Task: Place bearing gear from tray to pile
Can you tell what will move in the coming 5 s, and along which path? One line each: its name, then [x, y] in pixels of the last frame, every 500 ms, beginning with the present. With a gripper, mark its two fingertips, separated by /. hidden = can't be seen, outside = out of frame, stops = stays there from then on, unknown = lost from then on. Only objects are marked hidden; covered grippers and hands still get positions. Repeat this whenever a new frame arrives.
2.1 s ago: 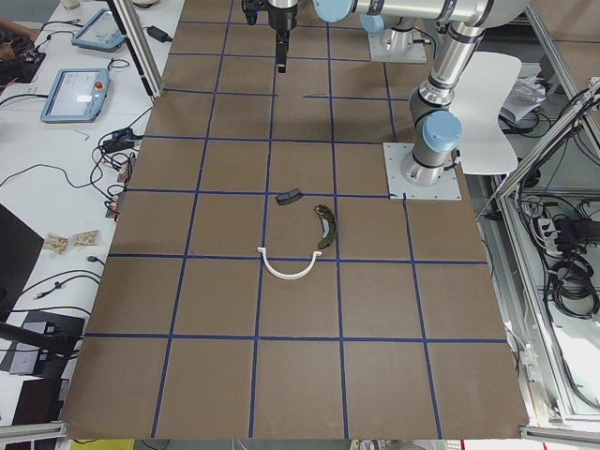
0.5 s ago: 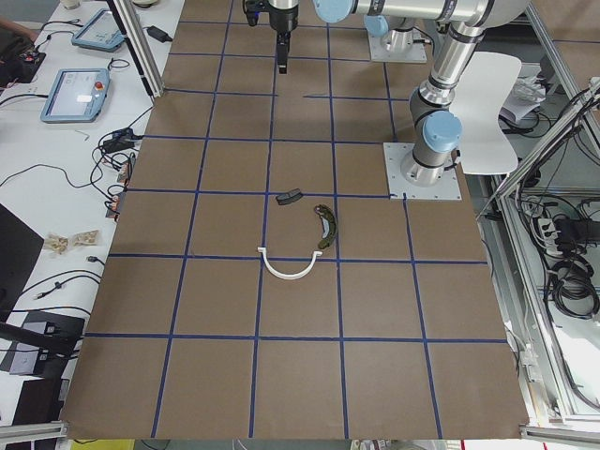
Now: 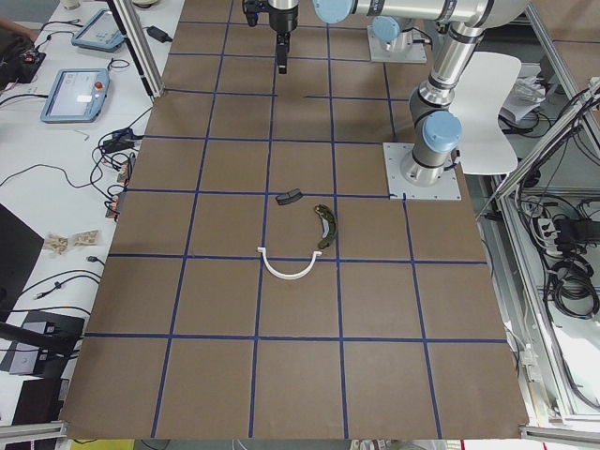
small black bearing gear: hidden hidden [272, 91] [272, 93] [272, 96] [272, 98] [272, 98] [272, 98] [272, 98] [272, 98] [268, 109]
robot's left gripper: [283, 74]/[285, 55] [282, 74]/[284, 55] [282, 74]/[284, 55] [282, 74]/[284, 54] [285, 77]/[287, 58] [274, 78]/[276, 61] [269, 89]/[270, 73] [271, 99]/[270, 84] [274, 103]/[273, 90] [273, 103]/[272, 97] [270, 103]/[270, 101]
robot's right gripper: [294, 4]/[292, 3] [281, 49]/[280, 47] [270, 90]/[269, 88] [270, 81]/[268, 73] [274, 12]/[266, 0] outside outside outside outside outside outside

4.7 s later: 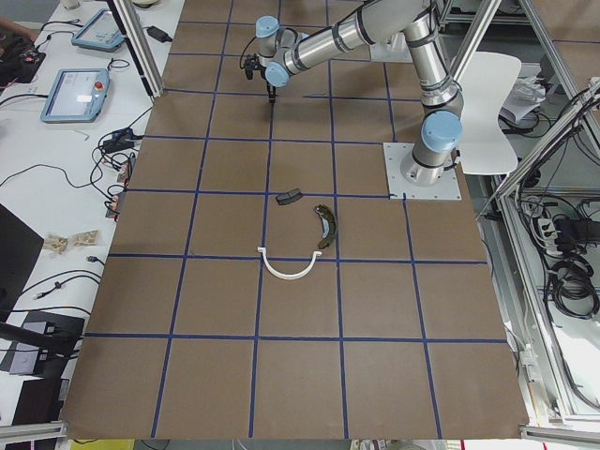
small black bearing gear: [272, 98] [266, 114] [262, 132] [272, 192] [279, 215] [285, 235] stops
small black bearing gear: hidden hidden hidden [288, 18] [285, 55] [282, 91] hidden hidden hidden [281, 96] [281, 96]
robot's left gripper: [272, 102]/[272, 99] [267, 107]/[267, 105] [264, 145]/[264, 143] [276, 207]/[276, 204] [285, 235]/[286, 231] [283, 237]/[285, 227] [271, 209]/[275, 189] [267, 172]/[270, 152] [269, 121]/[270, 102] [278, 97]/[277, 82] [282, 102]/[281, 88]
robot's right gripper: outside outside outside [286, 30]/[286, 27] [282, 71]/[282, 68] [282, 93]/[281, 89] [278, 87]/[277, 79] [275, 32]/[276, 19] outside outside outside

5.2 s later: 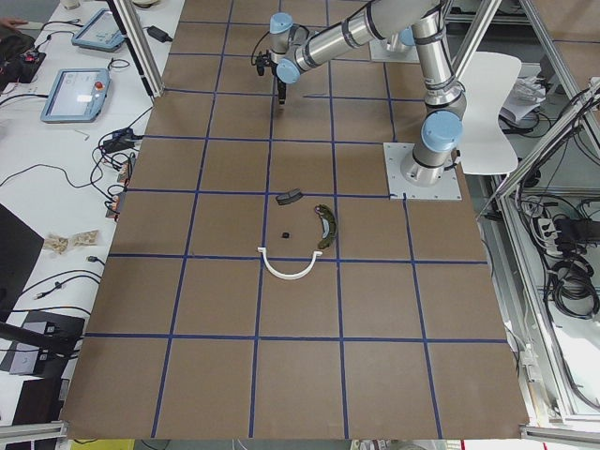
small black bearing gear: [281, 96] [282, 98] [273, 106] [264, 114] [267, 167] [273, 197] [279, 212] [284, 225] stops
robot's left gripper: [282, 103]/[281, 90] [282, 102]/[282, 95] [280, 97]/[280, 93] [264, 115]/[265, 111] [265, 163]/[267, 159] [275, 214]/[277, 208] [280, 226]/[281, 220] [281, 228]/[283, 221] [272, 215]/[278, 196] [264, 149]/[269, 128] [272, 88]/[274, 69]

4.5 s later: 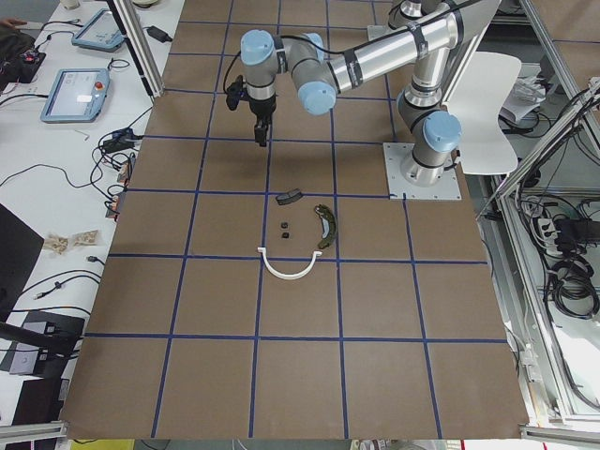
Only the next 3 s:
robot's left gripper: [264, 146]/[269, 125] [272, 85]/[274, 67] [276, 66]/[278, 48] [276, 64]/[278, 46] [278, 64]/[280, 47] [279, 70]/[279, 52] [281, 69]/[281, 50]

